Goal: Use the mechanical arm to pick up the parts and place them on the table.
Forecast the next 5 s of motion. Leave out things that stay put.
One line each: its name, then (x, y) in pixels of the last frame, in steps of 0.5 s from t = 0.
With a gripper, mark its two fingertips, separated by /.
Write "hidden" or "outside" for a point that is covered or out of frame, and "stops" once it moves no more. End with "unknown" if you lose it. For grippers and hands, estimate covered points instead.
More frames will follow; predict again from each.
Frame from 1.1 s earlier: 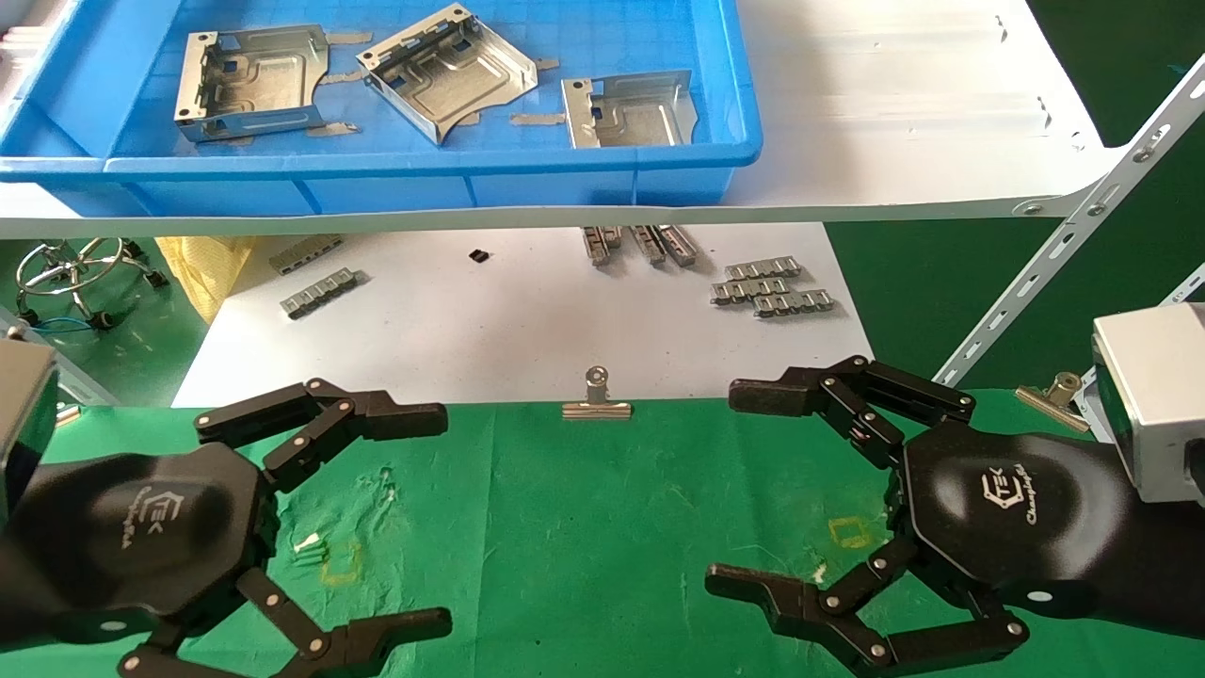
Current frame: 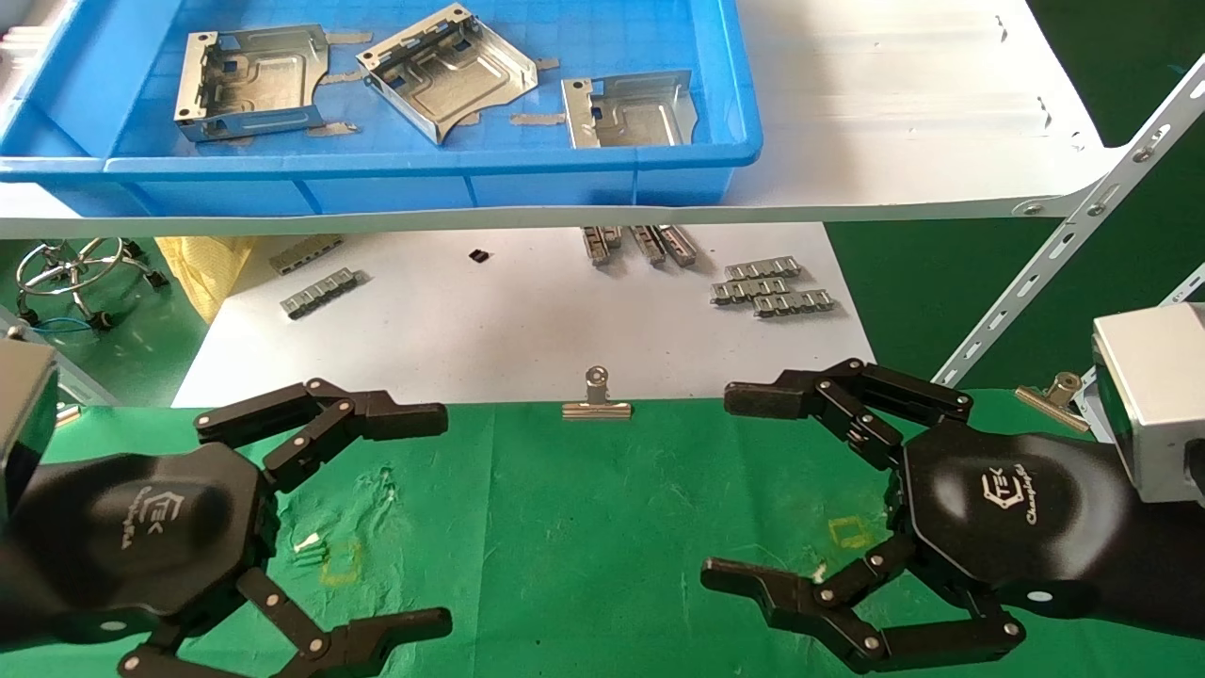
stamped metal bracket: (448, 73) (448, 73) (448, 73) (448, 73) (448, 73) (447, 72) (444, 68) (459, 41) (493, 66) (476, 268) (410, 448)
robot's left gripper: (404, 635)/(412, 466) (404, 635)/(412, 466) (412, 522)/(407, 373) (445, 87)/(391, 15) (455, 61)/(394, 11) (445, 80)/(390, 35) (434, 71)/(397, 45) (429, 22)/(415, 11) (464, 31)/(458, 19) (441, 218)/(439, 201) (384, 466)/(385, 452)
robot's right gripper: (656, 578)/(673, 410) (642, 548)/(657, 428) (634, 508)/(640, 459) (634, 488)/(635, 477) (634, 487)/(635, 478) (634, 487)/(635, 478) (633, 496)/(637, 470) (637, 531)/(648, 441) (651, 569)/(668, 415) (659, 583)/(676, 408) (659, 583)/(677, 407)

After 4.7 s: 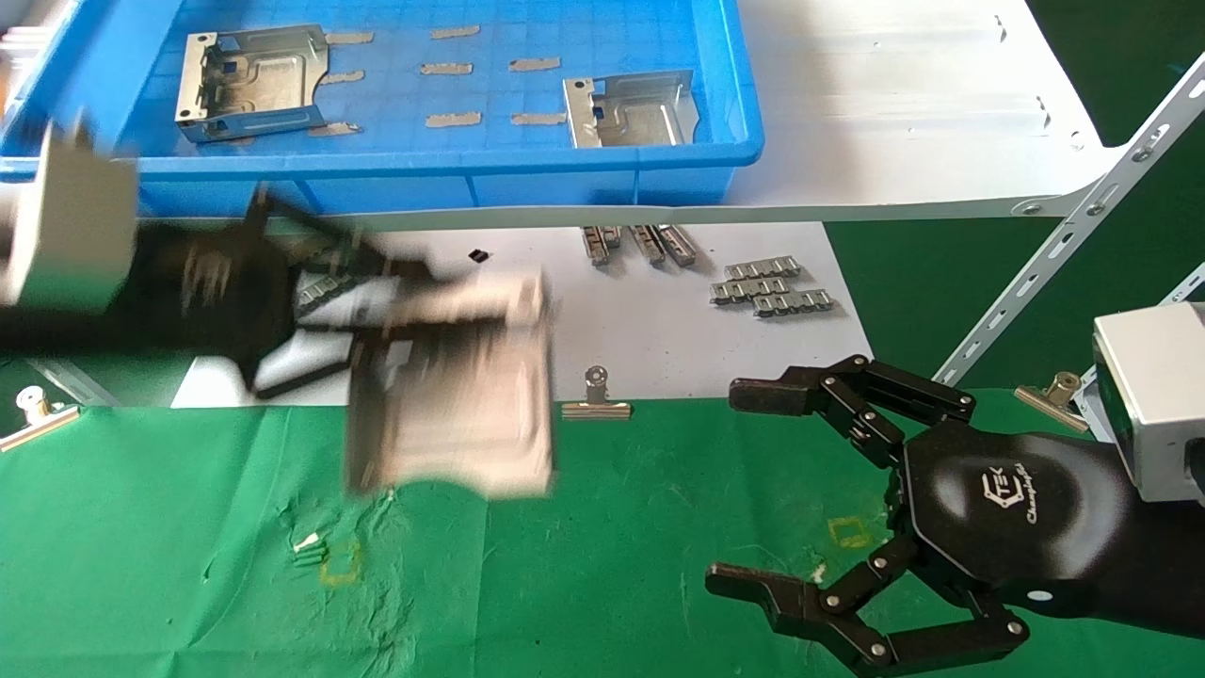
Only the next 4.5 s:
stamped metal bracket: (454, 384) (381, 491) (336, 556) stops
robot's left gripper: (426, 351)/(426, 333) (359, 503)/(361, 490) (346, 524)/(348, 510) (373, 512)/(371, 482) (380, 497)/(364, 442) (392, 494)/(372, 417) (402, 491)/(384, 400) (405, 518)/(395, 404) (405, 609)/(409, 452) (403, 653)/(413, 476)

